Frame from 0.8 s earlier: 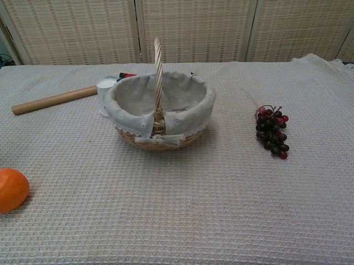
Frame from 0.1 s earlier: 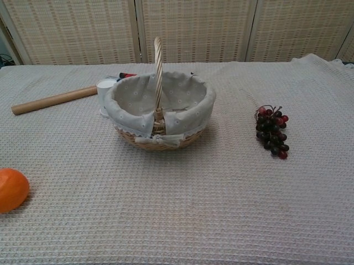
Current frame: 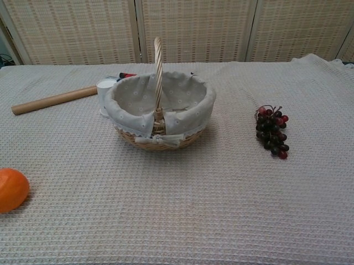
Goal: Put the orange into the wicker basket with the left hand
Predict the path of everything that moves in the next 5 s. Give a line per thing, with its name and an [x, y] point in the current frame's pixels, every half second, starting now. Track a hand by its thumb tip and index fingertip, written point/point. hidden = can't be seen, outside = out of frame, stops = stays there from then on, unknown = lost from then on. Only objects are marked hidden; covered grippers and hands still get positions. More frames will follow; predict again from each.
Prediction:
orange: [7, 190] [7, 190] [7, 190] [8, 189] [10, 183] [11, 161] [47, 106] [88, 70] [113, 69] [125, 70] [134, 77]
left robot hand: outside [0, 193]/[10, 139] [0, 204]/[20, 149] [2, 211]/[31, 157] [9, 205]/[39, 151] [12, 181]/[34, 143] [53, 125]/[70, 93] [96, 87]/[110, 59] [122, 84]/[132, 58] [135, 82]/[142, 57] [145, 86]/[149, 54]

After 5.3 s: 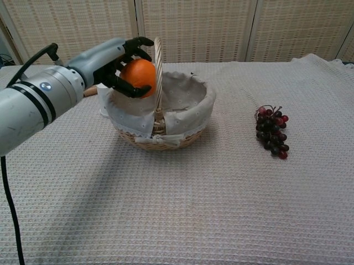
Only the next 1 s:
orange: [138, 78] [142, 118] [142, 118]
left robot hand: [150, 87]/[153, 44] [134, 91]/[144, 45] [15, 107]/[46, 63]

